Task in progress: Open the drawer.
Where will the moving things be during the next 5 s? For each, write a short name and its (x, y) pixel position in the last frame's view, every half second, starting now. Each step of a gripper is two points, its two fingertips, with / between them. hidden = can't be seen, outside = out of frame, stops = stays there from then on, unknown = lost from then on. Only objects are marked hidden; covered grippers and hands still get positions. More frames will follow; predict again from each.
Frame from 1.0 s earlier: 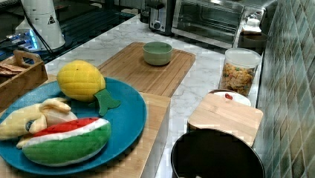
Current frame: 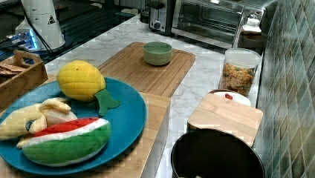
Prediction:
black robot gripper: outside (127, 21)/(141, 14) (112, 34)/(127, 26) (99, 49)/(114, 40) (105, 58)/(118, 49) (108, 67)/(120, 59) (102, 76)/(116, 68) (95, 86)/(112, 76) (96, 89)/(115, 80) (98, 91)/(119, 81) (99, 93)/(121, 83)

